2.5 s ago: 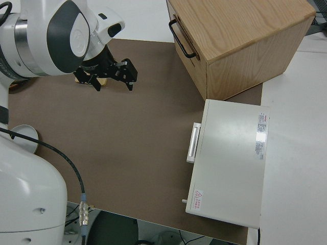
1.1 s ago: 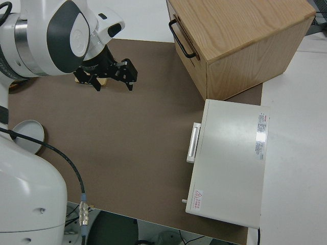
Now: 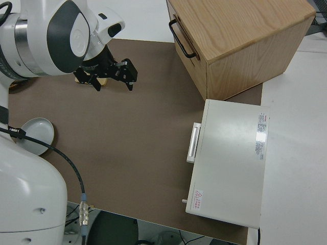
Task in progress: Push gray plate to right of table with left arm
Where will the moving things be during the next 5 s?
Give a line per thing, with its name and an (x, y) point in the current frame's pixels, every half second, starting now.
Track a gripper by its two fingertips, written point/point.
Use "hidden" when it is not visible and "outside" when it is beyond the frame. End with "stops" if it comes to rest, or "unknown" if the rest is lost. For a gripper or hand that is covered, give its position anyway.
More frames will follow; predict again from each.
gray plate: (36, 137) (49, 136) (63, 135) (76, 135) (88, 135) (100, 135) (114, 135) (125, 135) stops
left gripper: (26, 133)/(24, 136) (39, 132)/(38, 136) (53, 132)/(52, 136) (66, 132)/(65, 136) (78, 132)/(77, 136) (90, 132)/(89, 136) (106, 133)/(105, 138) (113, 131)/(110, 135) (85, 112)/(75, 116) (58, 93)/(40, 97) outside

